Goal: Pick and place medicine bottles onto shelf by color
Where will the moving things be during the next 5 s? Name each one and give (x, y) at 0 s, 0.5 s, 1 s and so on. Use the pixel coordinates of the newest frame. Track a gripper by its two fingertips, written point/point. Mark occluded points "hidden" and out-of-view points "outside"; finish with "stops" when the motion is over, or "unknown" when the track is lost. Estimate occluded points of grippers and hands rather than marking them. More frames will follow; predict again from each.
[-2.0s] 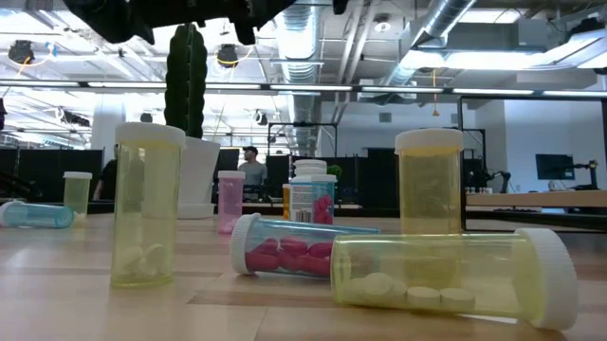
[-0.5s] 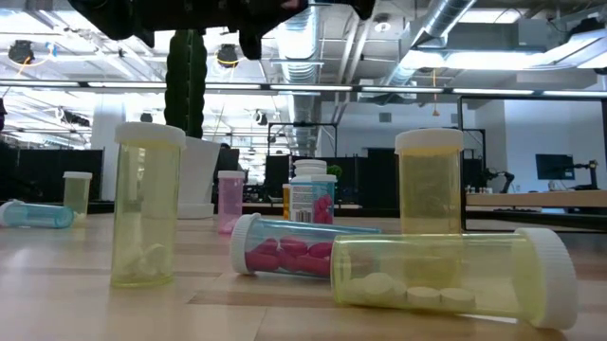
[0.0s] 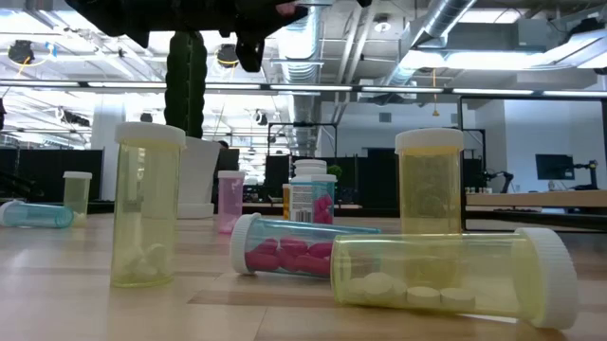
pink pill bottle: (285, 6) (277, 1) (275, 8) (272, 14) (271, 19) (293, 20) (348, 26) (467, 47) (588, 73) (599, 144) (557, 156)
robot's left gripper: (308, 7)/outside (301, 3)/outside (300, 16)/(297, 3) (298, 19)/(295, 6) (295, 28)/(293, 15) (296, 29)/(293, 15) (299, 36)/(295, 7) (301, 44)/(300, 17) (302, 50)/(302, 25) (302, 53)/(302, 30) (302, 62)/(303, 41)
robot's right gripper: outside outside outside outside/(281, 2) outside/(283, 3) outside (346, 0)/(348, 21) (469, 26)/(462, 41) (585, 56)/(582, 68) (585, 131)/(602, 135) (534, 138)/(553, 143)

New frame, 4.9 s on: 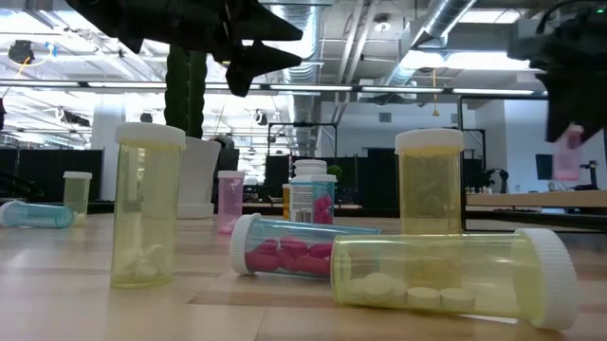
pink pill bottle: (567, 153) (518, 165) (502, 168) stops
robot's left gripper: (302, 60)/(303, 39) (301, 65)/(302, 45) (301, 66)/(302, 45) (301, 65)/(302, 46) (299, 73)/(301, 55) (303, 126)/(312, 114) (287, 115)/(292, 98) (252, 93)/(256, 74) (233, 60)/(235, 40) (225, 65)/(226, 47) (221, 55)/(220, 34)
robot's right gripper: (546, 140)/(566, 144) (502, 150)/(518, 154) (488, 155)/(502, 159) (487, 154)/(507, 160) (474, 90)/(495, 103) (430, 55)/(444, 72) (379, 86)/(388, 99) (347, 123)/(347, 130) (325, 138)/(330, 147) (316, 127)/(333, 145) (319, 134)/(341, 150)

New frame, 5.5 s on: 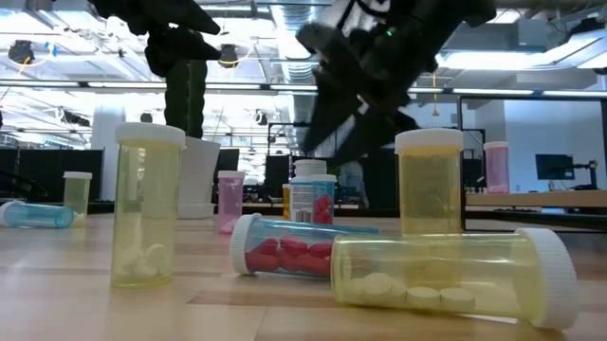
blue bottle with pink pills: (323, 201) (323, 201) (324, 202) (353, 149) (560, 33) hidden hidden hidden (566, 145) (565, 162) (562, 164)
robot's left gripper: (221, 55)/(219, 33) (220, 55)/(219, 33) (221, 55)/(220, 33) (221, 54)/(220, 33) (225, 50)/(225, 29) (232, 38)/(233, 16) (233, 39)/(235, 20) (232, 41)/(236, 24) (232, 43)/(236, 26) (231, 45)/(235, 29) (230, 49)/(233, 34)
robot's right gripper: (312, 157)/(338, 170) (314, 183)/(339, 191) (319, 185)/(333, 190) (350, 114)/(362, 127) outside/(541, 25) outside outside outside (557, 115)/(570, 112) (555, 145)/(568, 139) (548, 152)/(563, 147)

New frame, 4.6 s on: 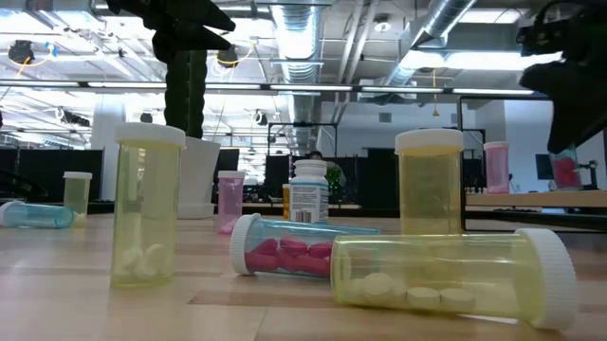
blue bottle with pink pills: (564, 166) (561, 164) (555, 165) (548, 167) (542, 169) (529, 169) (525, 169) stops
robot's left gripper: (231, 46)/(235, 30) (228, 52)/(232, 38) (226, 56)/(230, 42) (227, 55)/(231, 40) (226, 55)/(231, 41) (226, 57)/(230, 43) (226, 57)/(230, 43) (188, 93)/(192, 75) (99, 139)/(110, 130) (73, 163)/(88, 158) (76, 177)/(91, 175)
robot's right gripper: (549, 147)/(563, 142) (548, 145)/(562, 140) (528, 89)/(534, 93) (563, 146)/(568, 148) (532, 153)/(541, 154) (521, 157)/(534, 159) (529, 134)/(543, 138) (521, 78)/(536, 91) (515, 74)/(529, 87) stops

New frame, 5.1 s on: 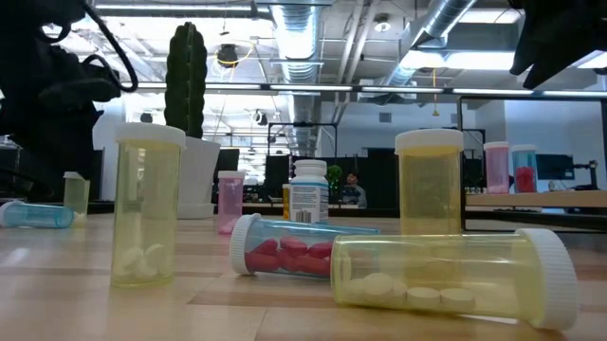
yellow pill bottle: (76, 199) (79, 199) (121, 148) (207, 36) (229, 25) (252, 15) (274, 4) (276, 1) hidden hidden hidden
robot's left gripper: (78, 180)/(93, 179) (84, 182)/(93, 181) (133, 136)/(140, 133) (208, 25)/(210, 13) (222, 5)/outside outside outside outside outside outside outside
robot's right gripper: (511, 73)/(525, 86) (508, 75)/(522, 87) (469, 20)/(479, 42) (351, 6)/(361, 30) outside/(268, 27) outside/(259, 12) outside/(258, 8) outside outside outside outside

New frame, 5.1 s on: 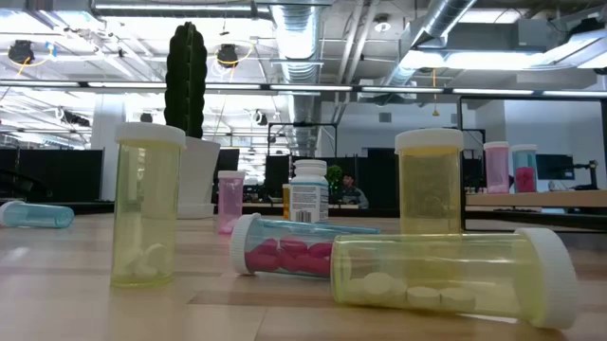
robot's left gripper: outside outside outside outside outside (225, 56)/(224, 43) (153, 128)/(152, 118) (121, 161)/(118, 153) (104, 146)/(97, 135) stops
robot's right gripper: outside outside outside outside outside outside/(320, 25) (287, 63)/(296, 84) (253, 113)/(264, 121) (233, 141)/(244, 146) (236, 154)/(249, 159) (229, 149)/(246, 157)

